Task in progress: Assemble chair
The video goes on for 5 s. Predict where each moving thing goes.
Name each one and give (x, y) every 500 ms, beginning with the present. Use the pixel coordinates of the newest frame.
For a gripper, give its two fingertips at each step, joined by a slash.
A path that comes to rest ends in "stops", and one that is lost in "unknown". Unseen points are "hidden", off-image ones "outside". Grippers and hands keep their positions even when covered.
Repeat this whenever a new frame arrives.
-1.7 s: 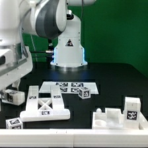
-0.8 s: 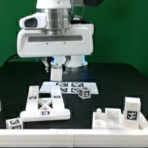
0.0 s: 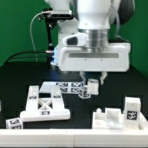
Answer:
white chair leg: (93, 87) (102, 91) (107, 96) (107, 96) (107, 96) (107, 96) (107, 96) (107, 96) (105, 95) (102, 83) (99, 68)
gripper: (85, 84)/(95, 84) (94, 87)/(103, 87) (103, 94)/(112, 95) (98, 93)/(116, 93) (94, 88)/(116, 89) (97, 92)/(119, 92) (95, 93)/(117, 94) (97, 96)/(118, 99) (102, 96)/(112, 98) (95, 81)/(105, 81) (93, 65)/(104, 65)

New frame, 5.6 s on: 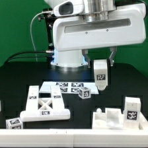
white chair leg: (101, 74) (101, 83) (101, 92) (101, 100) (101, 104) (101, 108) (101, 108) (101, 108) (101, 107) (102, 107) (102, 107)
white chair leg: (132, 113) (132, 113) (132, 113) (132, 113) (131, 112) (131, 111) (131, 111) (131, 111) (132, 111) (133, 111) (134, 111)
gripper: (95, 66)/(107, 65) (94, 74)/(107, 73) (94, 77)/(107, 77) (94, 89)/(108, 89) (94, 96)/(107, 96) (94, 98)/(107, 98) (89, 97)/(117, 97) (85, 100)/(115, 99) (90, 100)/(109, 100) (99, 99)/(109, 101) (102, 99)/(109, 102)

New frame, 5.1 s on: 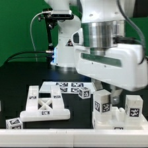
white chair leg: (102, 107) (101, 107) (102, 108) (103, 108) (103, 109) (104, 109) (104, 109) (104, 109) (104, 109) (105, 111) (105, 111)
gripper: (103, 99)/(111, 102) (91, 99)/(120, 101) (89, 102)/(112, 100) (94, 101)/(107, 102) (105, 102)/(112, 105) (100, 101)/(117, 106) (92, 102)/(121, 104) (95, 103)/(114, 104) (98, 103)/(110, 105) (100, 104)/(105, 107) (92, 102)/(114, 107)

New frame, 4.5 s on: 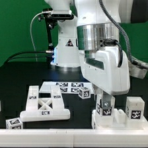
gripper: (100, 104)/(105, 107) (92, 102)/(114, 107) (88, 104)/(118, 105) (96, 104)/(111, 105) (102, 104)/(110, 107) (109, 104)/(111, 108) (98, 103)/(117, 110) (90, 105)/(119, 107) (95, 105)/(110, 106) (98, 104)/(105, 108) (100, 104)/(103, 109)

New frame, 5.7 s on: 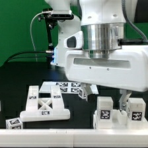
white chair leg: (105, 113) (104, 113) (103, 113) (103, 114) (104, 114) (104, 114) (104, 114) (103, 113) (101, 113) stops
white chair leg: (136, 114) (136, 114) (136, 114) (136, 114) (136, 114) (136, 114) (136, 114) (135, 114) (133, 114) stops
gripper: (94, 103)/(118, 109) (95, 106)/(114, 108) (101, 105)/(108, 109) (107, 106)/(105, 110) (105, 104)/(110, 114) (99, 106)/(116, 114) (98, 108)/(115, 113) (105, 107)/(109, 112) (103, 106)/(101, 111) (108, 98)/(105, 108) (111, 91)/(110, 101)

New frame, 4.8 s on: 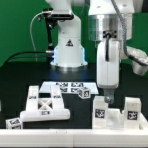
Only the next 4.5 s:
gripper: (112, 90)/(110, 100) (112, 89)/(115, 98) (104, 86)/(122, 93) (97, 88)/(123, 92) (94, 91)/(121, 93) (87, 93)/(114, 94) (89, 107)/(116, 109) (84, 121)/(111, 124) (87, 123)/(106, 125) (92, 124)/(95, 124)

